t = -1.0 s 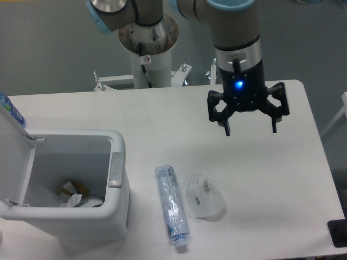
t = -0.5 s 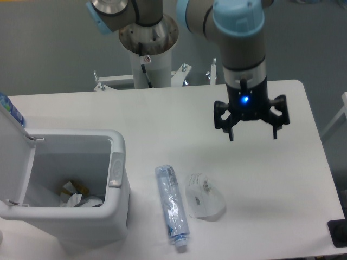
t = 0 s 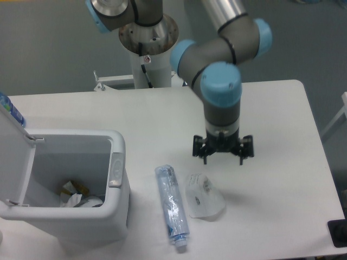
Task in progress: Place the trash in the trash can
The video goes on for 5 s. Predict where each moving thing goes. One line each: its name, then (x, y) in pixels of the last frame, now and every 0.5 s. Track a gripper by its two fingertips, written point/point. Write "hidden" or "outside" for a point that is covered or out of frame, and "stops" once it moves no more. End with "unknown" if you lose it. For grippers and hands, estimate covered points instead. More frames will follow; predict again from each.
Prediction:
white plastic wrapper: (205, 198) (205, 198) (208, 199) (218, 205) (193, 204) (138, 194) (83, 185) (64, 182) (75, 184) (81, 185) (81, 185)
gripper: (238, 161)/(206, 160) (224, 177)/(194, 177) (215, 182)/(208, 182) (211, 182)/(211, 182) (238, 197)/(238, 197) (199, 182)/(199, 182) (102, 150)/(102, 150) (65, 150)/(39, 145) (110, 147)/(62, 141) (212, 153)/(170, 158) (247, 174)/(209, 183)

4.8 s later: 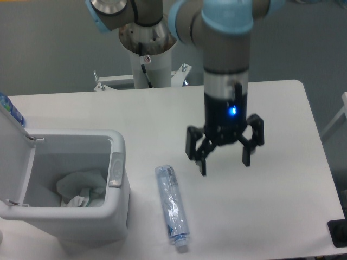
clear plastic bottle: (172, 206) (172, 206) (172, 206) (172, 206) (172, 206) (172, 206) (172, 206) (175, 206) (174, 201) (167, 189) (160, 177)
gripper: (245, 161)/(204, 169) (232, 200)/(198, 207) (204, 233)/(172, 237) (190, 244)/(158, 248) (194, 242)/(163, 247) (198, 242)/(167, 247) (192, 244)/(174, 247) (189, 244)/(177, 246) (201, 244)/(190, 246) (274, 231)/(258, 236) (225, 209)/(204, 212)

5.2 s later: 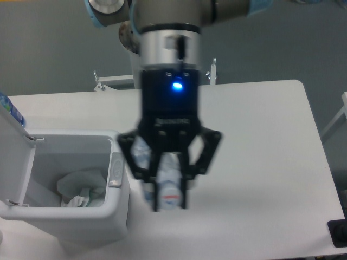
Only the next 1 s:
clear plastic bottle: (157, 173) (75, 178) (91, 190)
gripper: (180, 207)/(157, 209) (74, 213)/(49, 212) (68, 215)/(10, 210)

